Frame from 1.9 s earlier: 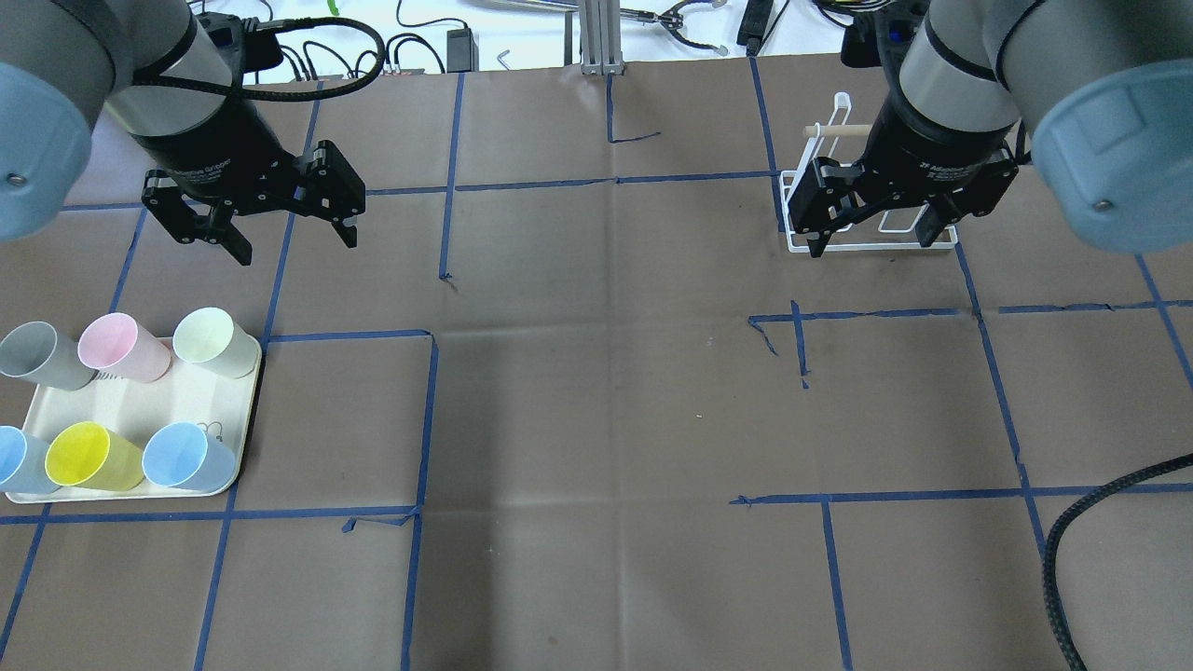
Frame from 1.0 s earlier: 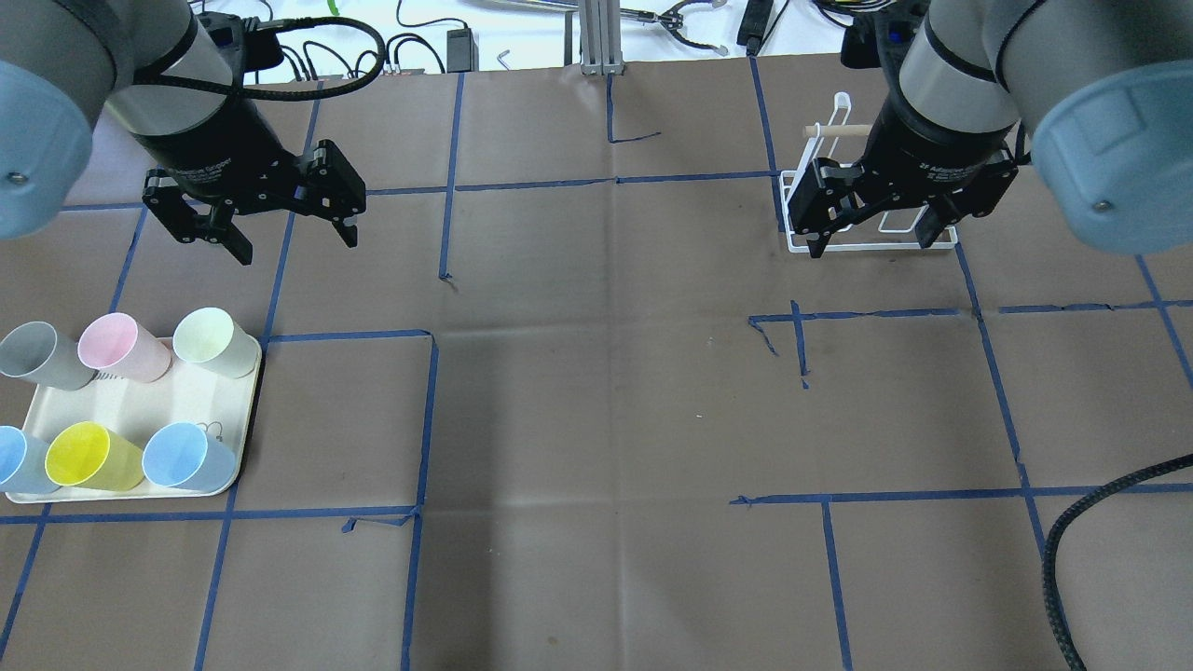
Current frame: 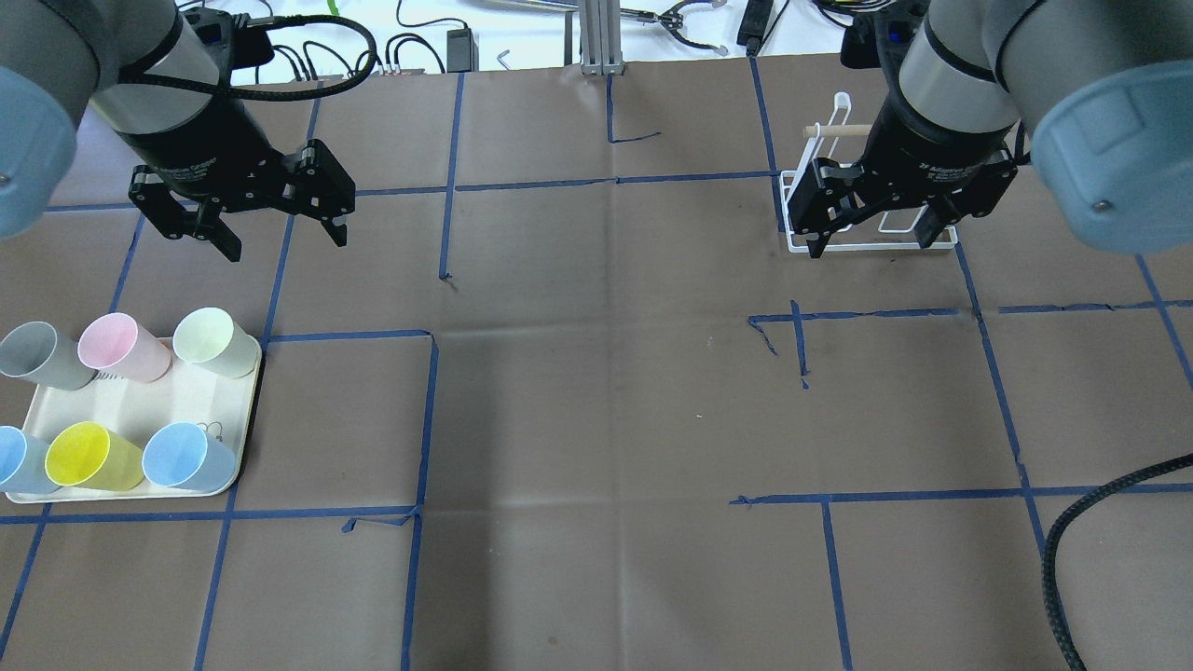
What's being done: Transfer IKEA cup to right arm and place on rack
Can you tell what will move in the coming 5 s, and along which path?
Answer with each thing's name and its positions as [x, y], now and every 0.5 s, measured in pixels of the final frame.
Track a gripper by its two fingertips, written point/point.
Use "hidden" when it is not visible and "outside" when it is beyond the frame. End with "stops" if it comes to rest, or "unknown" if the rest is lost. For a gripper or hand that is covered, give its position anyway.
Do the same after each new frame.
white cup: [216, 343] [216, 343] [216, 343] [216, 343] [216, 343] [216, 343] [216, 343] [205, 342] [193, 341] [142, 311] [162, 239]
robot's left gripper: [241, 253]/[338, 239] [162, 253]/[258, 240] [72, 284]/[164, 273] [99, 277]/[183, 269] [164, 290]/[237, 287] [190, 330]/[257, 327] [201, 346]/[266, 342] [203, 346]/[256, 343] [220, 345]/[222, 345] [162, 307]/[164, 307] [163, 218]/[165, 217]

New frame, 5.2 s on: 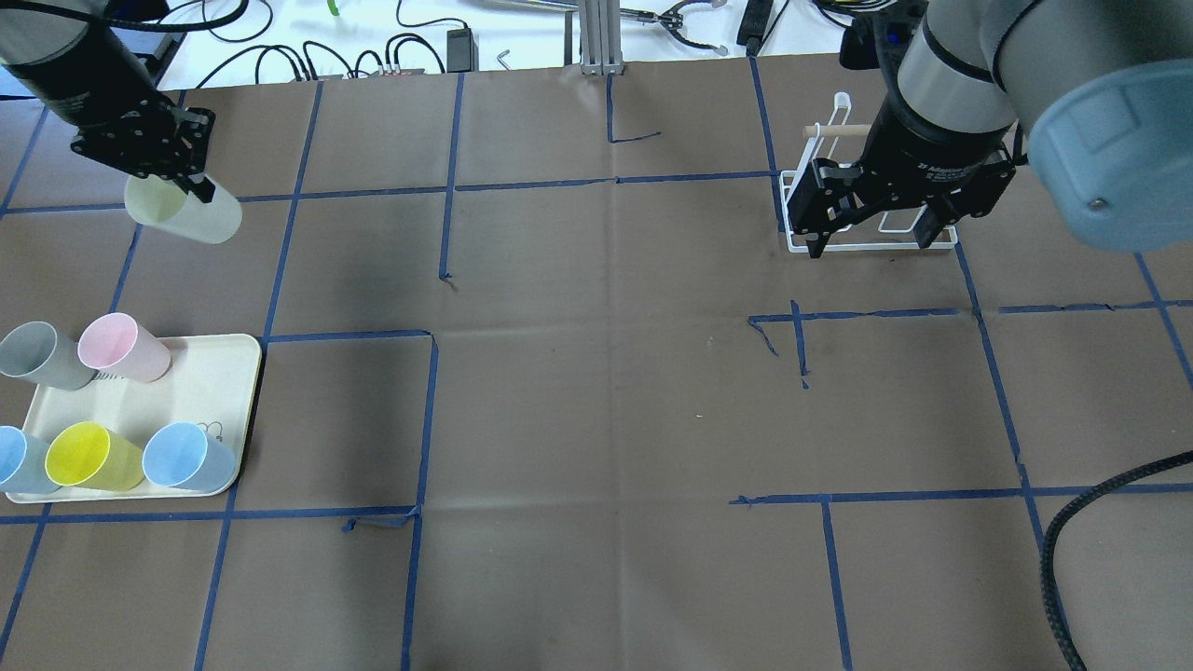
white cup: [183, 207] [300, 140] [417, 72] [479, 110] [541, 150] [597, 186] stops
robot's left gripper: [207, 194]/[209, 194] [318, 132]/[320, 131] [427, 65]/[429, 65] [517, 121]/[518, 121] [584, 189]/[585, 190] [606, 214]/[608, 215] stops
robot's right gripper: [815, 250]/[913, 242] [808, 244]/[905, 236] [758, 178]/[848, 184] [721, 119]/[798, 164] [690, 97]/[738, 169] [682, 90]/[705, 176] [684, 148]/[705, 230] [662, 150]/[685, 234] [628, 155]/[654, 239] [607, 146]/[636, 230] [600, 131]/[629, 215]

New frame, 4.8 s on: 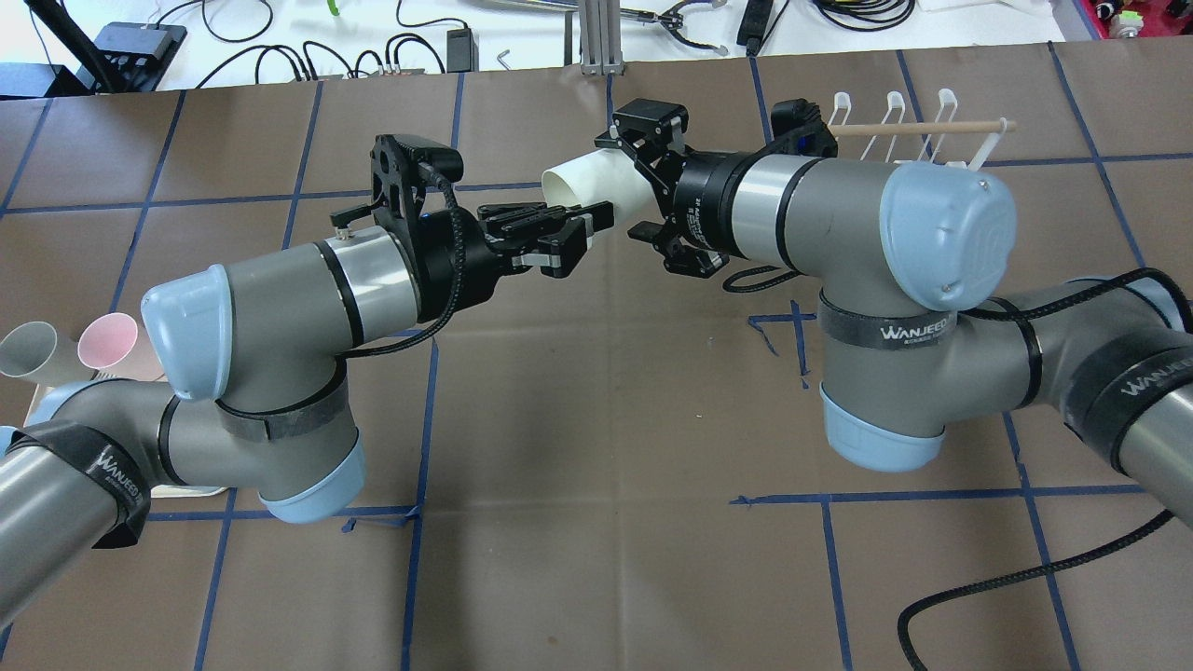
white cup: [602, 185] [601, 185] [597, 185] [595, 180] [603, 160] [640, 117] [708, 54] hidden hidden hidden hidden
robot's left gripper: [610, 212]/[612, 213] [611, 212]/[612, 213] [611, 211]/[612, 212] [602, 205]/[614, 208] [567, 200]/[616, 206] [498, 198]/[555, 194] [391, 206]/[451, 173] [312, 225]/[386, 183] [261, 243]/[358, 228] [260, 246]/[357, 237] [265, 253]/[360, 245]
robot's right gripper: [602, 137]/[631, 221] [600, 129]/[629, 213] [599, 142]/[620, 201] [596, 143]/[618, 202] [598, 133]/[620, 193] [637, 59]/[661, 116] outside/[765, 33] outside outside outside [831, 25]/[883, 23]

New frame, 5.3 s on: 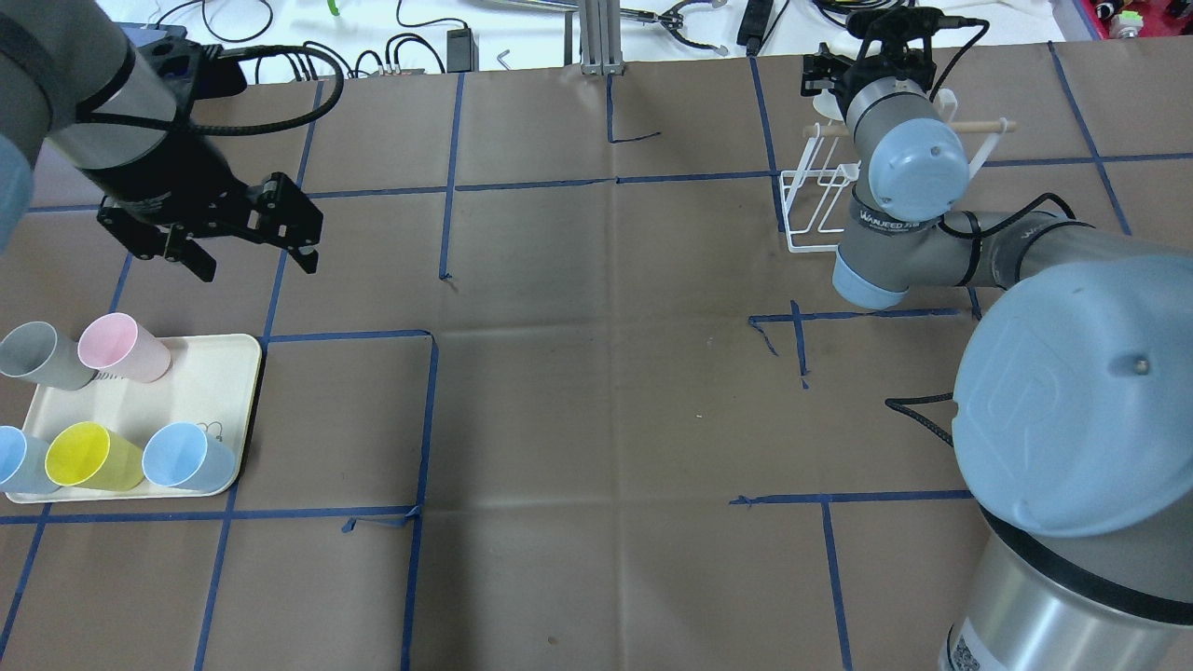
light blue cup: [188, 458] [188, 458] [188, 458] [188, 458] [188, 458] [186, 458] [183, 458] [151, 400] [117, 338] [211, 234] [319, 127]
robot's left gripper: [218, 273]/[311, 266] [114, 368]/[207, 365] [86, 419]/[175, 415] [134, 420]/[213, 416] [166, 450]/[238, 446] [171, 466]/[241, 462] [173, 475]/[208, 474] [185, 428]/[187, 428] [136, 339]/[138, 339] [172, 205]/[174, 204] [302, 88]/[303, 87]
robot's right gripper: [826, 47]/[877, 45] [820, 52]/[884, 49] [820, 30]/[895, 27] [815, 8]/[895, 3] outside [689, 39]/[760, 78] [668, 96]/[718, 158] [678, 117]/[700, 192] [689, 98]/[703, 176] stops

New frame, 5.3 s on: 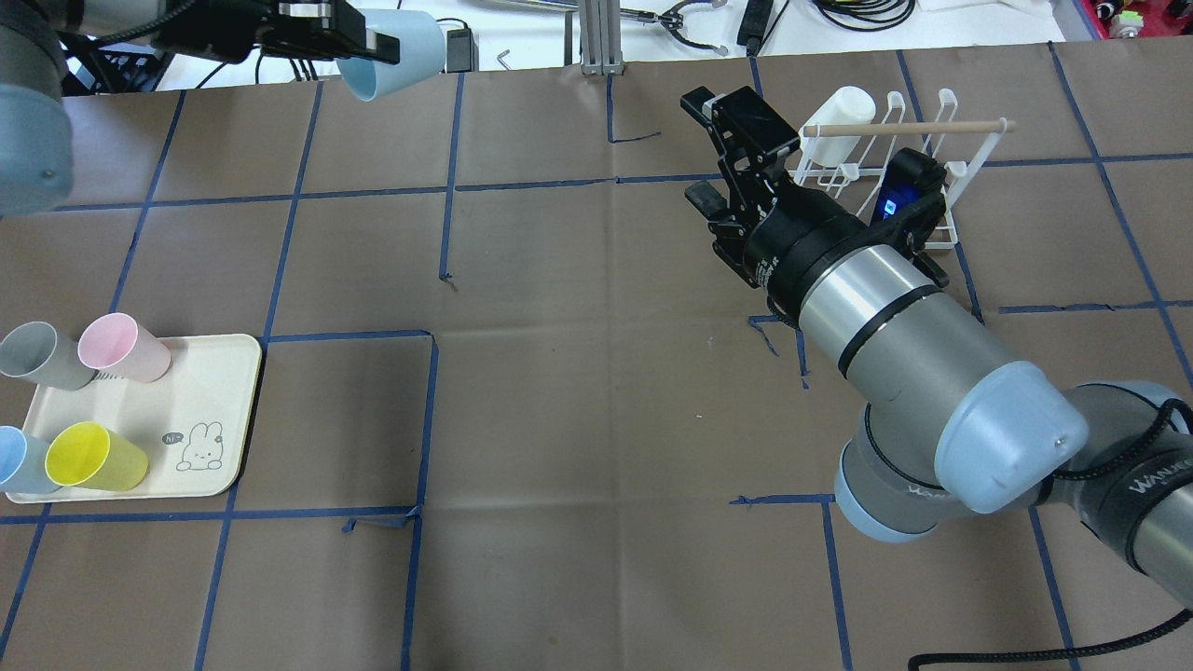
light blue cup: [393, 52] [503, 88] [567, 146] [580, 163] [582, 166] [584, 169] [585, 172] [584, 172] [578, 174] [574, 177] [591, 166]
robot's left gripper: [395, 54]/[397, 53] [515, 100]/[516, 100] [577, 167]/[578, 167] [592, 187]/[593, 187] [596, 194]/[598, 194] [596, 194]/[598, 194] [596, 193]/[598, 194] [596, 192]/[598, 193] [595, 189]/[598, 189] [571, 185]/[607, 186] [502, 178]/[558, 169]
robot's right gripper: [690, 98]/[694, 182] [684, 104]/[677, 193] [678, 119]/[673, 207] [664, 124]/[663, 212] [633, 120]/[636, 206] [613, 112]/[618, 197] [600, 110]/[608, 194] [594, 116]/[602, 186] [585, 126]/[595, 185] stops

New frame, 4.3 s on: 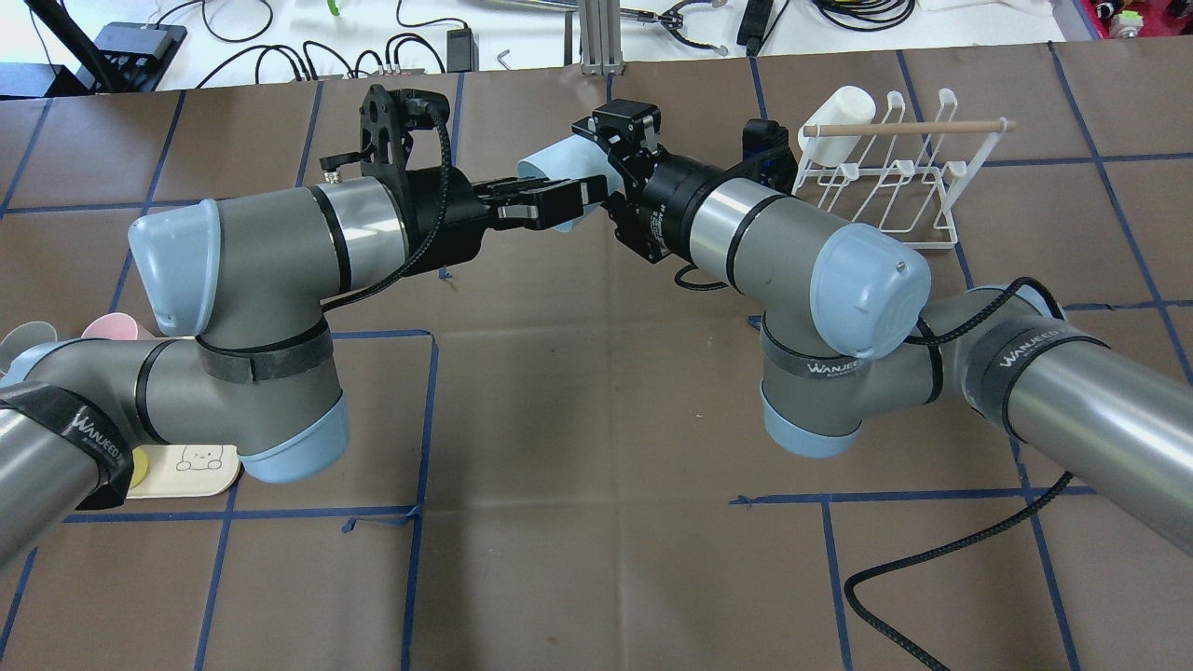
light blue cup: [574, 177] [579, 174] [614, 149] [691, 117] [837, 72] [964, 36] [993, 29] [952, 47] [946, 73] [939, 99] [928, 114]
robot's left gripper: [582, 185]/[603, 187] [533, 182]/[590, 178] [436, 188]/[491, 164] [350, 189]/[415, 149] [279, 201]/[366, 175] [250, 237]/[347, 228] [239, 264]/[335, 252] [246, 254]/[341, 238] stops
robot's right gripper: [581, 127]/[592, 186] [582, 125]/[593, 183] [606, 111]/[615, 170] [701, 61]/[711, 118] [854, 16]/[886, 55] outside outside outside/[992, 2] [942, 17]/[995, 23] [942, 38]/[994, 44] [933, 42]/[1001, 51]

